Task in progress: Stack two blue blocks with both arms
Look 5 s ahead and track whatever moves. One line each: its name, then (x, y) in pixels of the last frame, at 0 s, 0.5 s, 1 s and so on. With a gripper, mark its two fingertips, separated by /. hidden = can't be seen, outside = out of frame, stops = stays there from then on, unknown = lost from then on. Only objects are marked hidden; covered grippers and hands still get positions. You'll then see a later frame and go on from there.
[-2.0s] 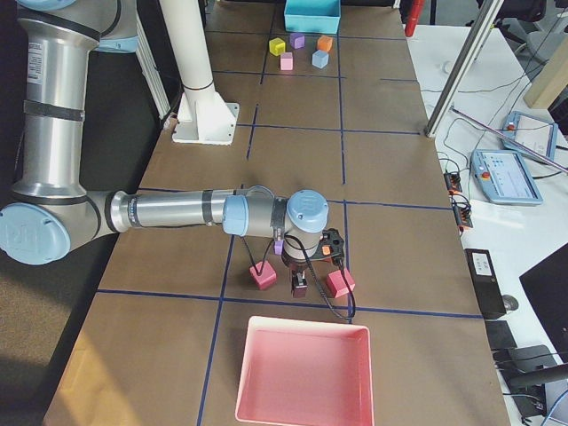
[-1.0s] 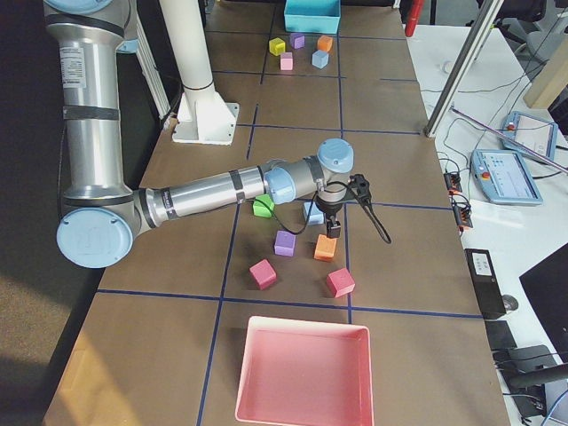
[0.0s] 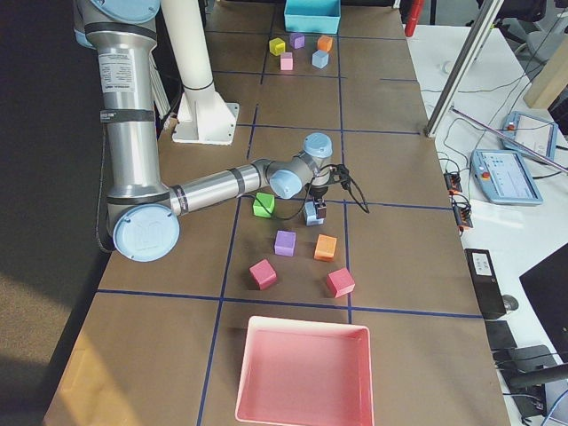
light blue block: (313, 213) (315, 209) (318, 200) (320, 188) (315, 159) (311, 130) (310, 121) stops
left gripper: (321, 218)/(318, 208) (321, 216)/(317, 205) (324, 206)/(320, 196) (325, 192)/(322, 183) (319, 163)/(317, 155) (313, 134)/(311, 126) (324, 133)/(325, 126) (344, 145)/(348, 140) (364, 158)/(371, 154) (350, 213)/(353, 207) (332, 274)/(329, 267)

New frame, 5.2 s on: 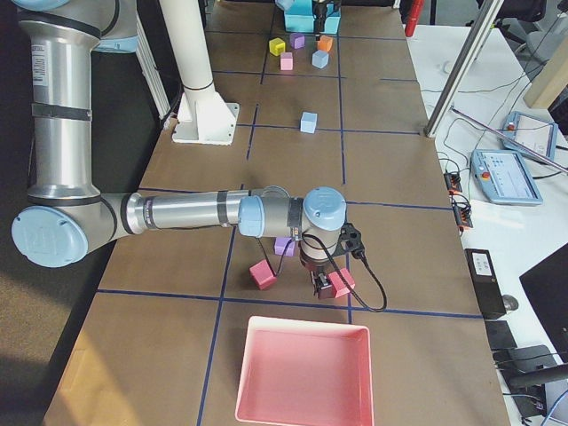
light blue block: (320, 59) (320, 59) (320, 59) (320, 59) (320, 59) (323, 60) (322, 72) (317, 90) (308, 109) stops
right gripper: (317, 40)/(322, 35) (317, 46)/(323, 41) (317, 53)/(324, 47) (317, 58)/(324, 52) (318, 61)/(323, 56) (322, 64)/(325, 58) (324, 76)/(325, 69) (319, 94)/(319, 87) (310, 115)/(309, 107) stops

